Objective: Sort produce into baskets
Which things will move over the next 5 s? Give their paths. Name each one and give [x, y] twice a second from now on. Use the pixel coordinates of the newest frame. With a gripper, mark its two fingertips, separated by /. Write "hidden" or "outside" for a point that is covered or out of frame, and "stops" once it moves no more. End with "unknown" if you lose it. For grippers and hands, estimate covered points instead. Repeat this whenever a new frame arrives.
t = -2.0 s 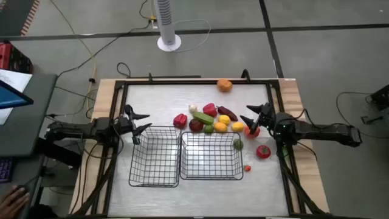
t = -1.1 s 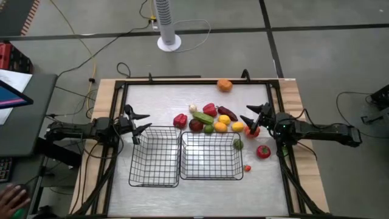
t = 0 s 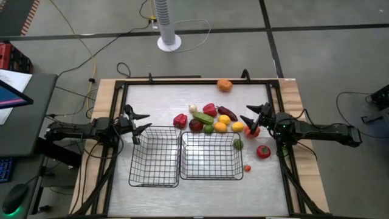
robot's left gripper: [150, 117]/[152, 123] [150, 117]/[152, 123] [150, 117]/[152, 123] [150, 117]/[152, 123] [150, 116]/[152, 123] [151, 122]/[152, 129] [150, 121]/[150, 129] [149, 115]/[150, 121] [150, 112]/[152, 117] [156, 100]/[159, 105] [166, 97]/[170, 103]

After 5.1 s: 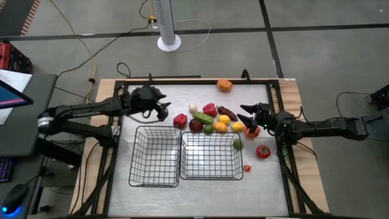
white garlic bulb: [193, 109] [193, 109] [193, 109] hidden hidden hidden [193, 109] [194, 118] [196, 127] [197, 137] [197, 147]
robot's left gripper: [167, 96]/[171, 102] [176, 105]/[179, 115] [186, 102]/[190, 110] [194, 100]/[195, 109] [195, 100]/[196, 109] [192, 102]/[193, 110] [191, 102]/[192, 108] [192, 101]/[193, 105] [193, 109]/[193, 113] [197, 128]/[195, 134] [199, 118]/[196, 130]
robot's right gripper: [237, 114]/[240, 106] [232, 119]/[235, 108] stops

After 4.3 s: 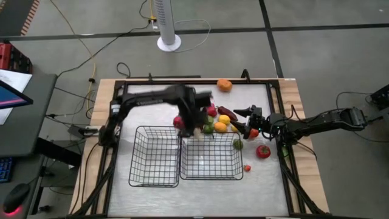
white garlic bulb: [197, 133] [197, 143] [197, 153] [198, 161] stops
robot's left gripper: [194, 130]/[193, 134] [199, 125]/[196, 137] [207, 104]/[207, 115] [214, 99]/[216, 109] [217, 101]/[218, 112] [215, 100]/[217, 111] [212, 101]/[214, 111] [210, 99]/[212, 113] [207, 97]/[210, 110] stops

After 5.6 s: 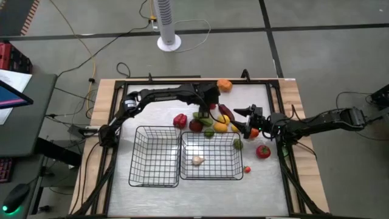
red bell pepper: [209, 106] [202, 107] [201, 142] [205, 146] [209, 149] stops
red bell pepper: [180, 121] [180, 121] [180, 121] [180, 121] [180, 121] [180, 121] [180, 121] [179, 118] [187, 112] [194, 138] [197, 155]
robot's left gripper: [208, 97]/[208, 105] [199, 99]/[199, 109] [200, 135]/[197, 144] [197, 127]/[193, 142] [186, 115]/[185, 127] [176, 111]/[182, 120] [178, 114]/[184, 125] [178, 112]/[182, 123] [185, 107]/[189, 117] [199, 131]/[196, 144] [199, 122]/[197, 139]

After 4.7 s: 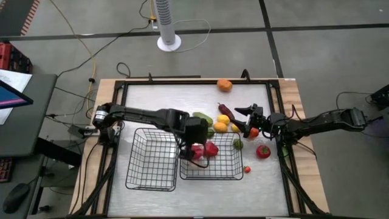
white garlic bulb: [195, 163] [195, 168] [196, 172] stops
red bell pepper: [196, 152] [197, 156] [199, 159] stops
dark red apple: hidden hidden [196, 126] [196, 126] [196, 126] [196, 126] [196, 125] [196, 122] [198, 116] [185, 131] [176, 140]
robot's left gripper: [201, 135]/[197, 151] [197, 113]/[196, 129] [193, 113]/[192, 126] [195, 109]/[194, 122] [193, 108]/[191, 121] [199, 116]/[194, 127] [198, 119]/[193, 127] [197, 117]/[193, 124] [200, 110]/[197, 118] [186, 124]/[182, 131] [182, 135]/[178, 142]

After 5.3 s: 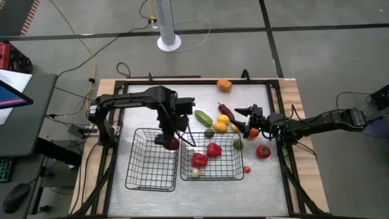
dark red apple: [171, 144] [156, 146] [150, 175] [153, 177] [156, 180] stops
robot's left gripper: [173, 136]/[169, 145] [156, 138]/[156, 148] [159, 134]/[159, 147] [185, 111]/[185, 125] [191, 90]/[193, 102] [198, 103]/[197, 113] [205, 100]/[204, 111] [207, 104]/[205, 115] [204, 111]/[201, 122] [203, 112]/[201, 121] [202, 115]/[200, 123]

